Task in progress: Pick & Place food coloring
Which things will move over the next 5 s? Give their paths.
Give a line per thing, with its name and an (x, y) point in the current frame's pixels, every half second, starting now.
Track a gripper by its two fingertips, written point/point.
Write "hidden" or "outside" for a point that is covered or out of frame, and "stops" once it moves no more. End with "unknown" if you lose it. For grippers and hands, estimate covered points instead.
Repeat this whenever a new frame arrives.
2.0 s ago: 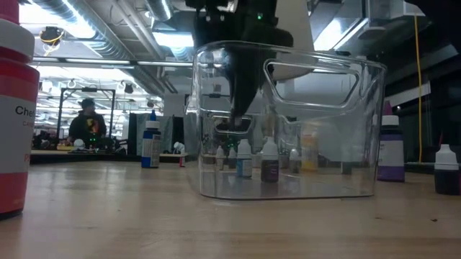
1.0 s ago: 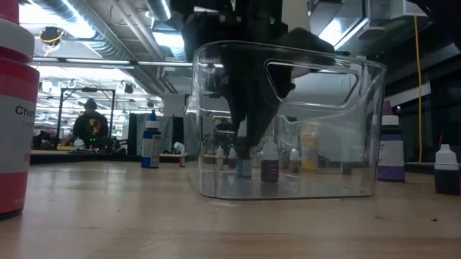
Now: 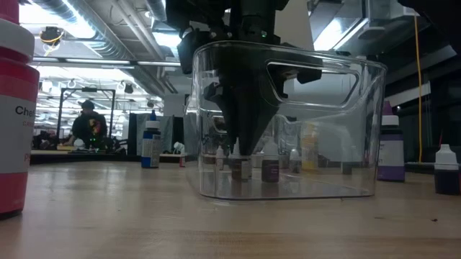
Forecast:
small dark dropper bottle: (447, 170) (447, 170) (447, 170) (447, 170) (447, 170) (447, 170) (446, 170) (446, 169) (448, 164) (446, 126) (437, 91)
robot's right gripper: (246, 154)/(236, 153) (241, 110)/(233, 111) (320, 71)/(312, 75) (447, 71)/(428, 84) (444, 127)/(422, 139) (446, 169)/(431, 171) (460, 178)/(447, 177) (448, 170)/(439, 171) (449, 169)/(446, 169) (447, 122)/(442, 124) (402, 49)/(397, 55)

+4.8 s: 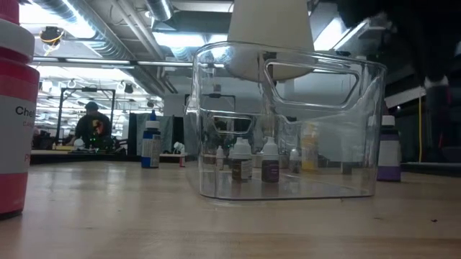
small dark dropper bottle: (437, 91) hidden (272, 19) (268, 94) (269, 125) (268, 147) (266, 157) stops
robot's right gripper: (435, 80)/(428, 84) outside/(345, 2) (273, 13)/(270, 19) (270, 86)/(265, 89) (270, 126)/(265, 127) (268, 135)/(263, 136) (265, 150)/(260, 150) (267, 150)/(262, 150) (268, 149)/(259, 151) (254, 108)/(245, 111) (336, 8)/(312, 19)

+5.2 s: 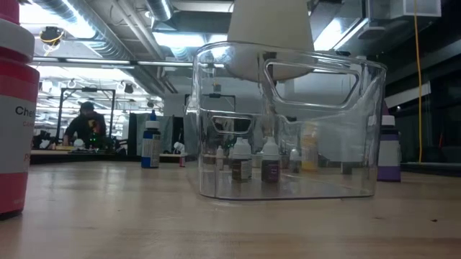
small blue-label dropper bottle: (244, 159) (244, 159) (244, 159) (245, 159) (246, 159) (247, 159) (248, 159) (251, 159) stops
small purple-label dropper bottle: (270, 160) (270, 160) (270, 160) (271, 160) (272, 160) (274, 160) (276, 160) (279, 160) stops
clear plastic bin: (286, 121) (286, 121) (286, 121) (287, 121) (288, 120) (289, 120) (292, 120) (296, 119) stops
robot's right gripper: outside outside outside outside/(425, 101) outside/(397, 168) outside/(407, 170) outside/(457, 170) outside outside outside outside

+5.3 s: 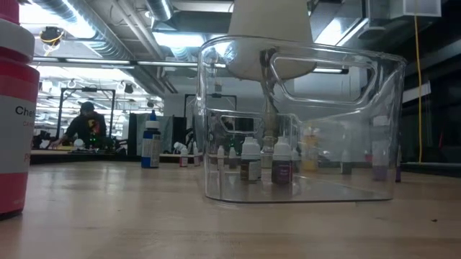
small brown-label dropper bottle: (250, 160) (248, 159) (244, 159) (239, 159) stops
small blue-label dropper bottle: (254, 160) (253, 160) (255, 164) (259, 171) stops
small white-capped dropper bottle: hidden (266, 159) (270, 160) (277, 161) stops
robot's right gripper: outside (254, 76)/(253, 78) (241, 97)/(240, 99) (240, 98)/(239, 99) (214, 87)/(213, 89) (178, 62)/(179, 65) (175, 54)/(175, 57) (177, 56)/(178, 60) (230, 42)/(230, 45) (291, 19)/(291, 21) (291, 16)/(291, 19)

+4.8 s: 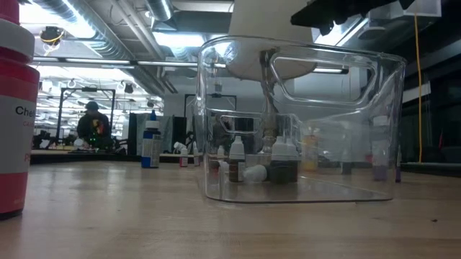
small pink-label dropper bottle: (184, 156) (184, 156) (184, 156) (184, 156) (184, 156) (184, 156) (188, 125) (205, 60) (234, 53) (253, 90) (252, 114)
robot's left gripper: outside (190, 32)/(195, 32) (192, 101)/(198, 97) (187, 131)/(197, 127) (181, 150)/(191, 149) (183, 154)/(189, 154) (188, 140)/(190, 139) (198, 44)/(199, 42) (237, 45)/(238, 43) (257, 76)/(257, 74) (255, 104)/(254, 103)

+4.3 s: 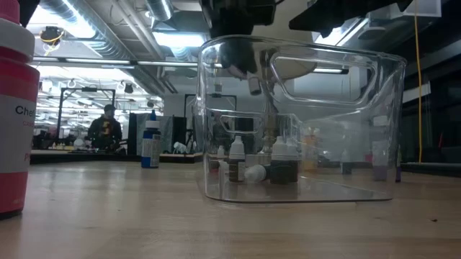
small pink-label dropper bottle: (253, 81) (252, 105) (251, 129) (251, 153) (253, 158) stops
small pale-label dropper bottle: (220, 158) (220, 158) (220, 158) (220, 158) (220, 158) (220, 158) (220, 158) (220, 158) (220, 158) (220, 158) (220, 147)
robot's left gripper: (255, 74)/(255, 72) (256, 82)/(255, 81) (255, 134)/(254, 134) (256, 145)/(253, 144) (255, 128)/(249, 129) (230, 68)/(230, 67) (212, 111)/(210, 110) (215, 126)/(210, 125) (223, 144)/(217, 146) (224, 154)/(219, 157) (219, 156)/(217, 157)
robot's right gripper: (290, 24)/(290, 26) (290, 24)/(290, 26) (291, 27)/(291, 29) (291, 28)/(291, 30) (292, 29)/(291, 31) (292, 29)/(291, 31) (292, 30)/(292, 31) (292, 30)/(292, 32) (292, 30)/(292, 33) (293, 31)/(292, 33) (294, 35)/(294, 37)

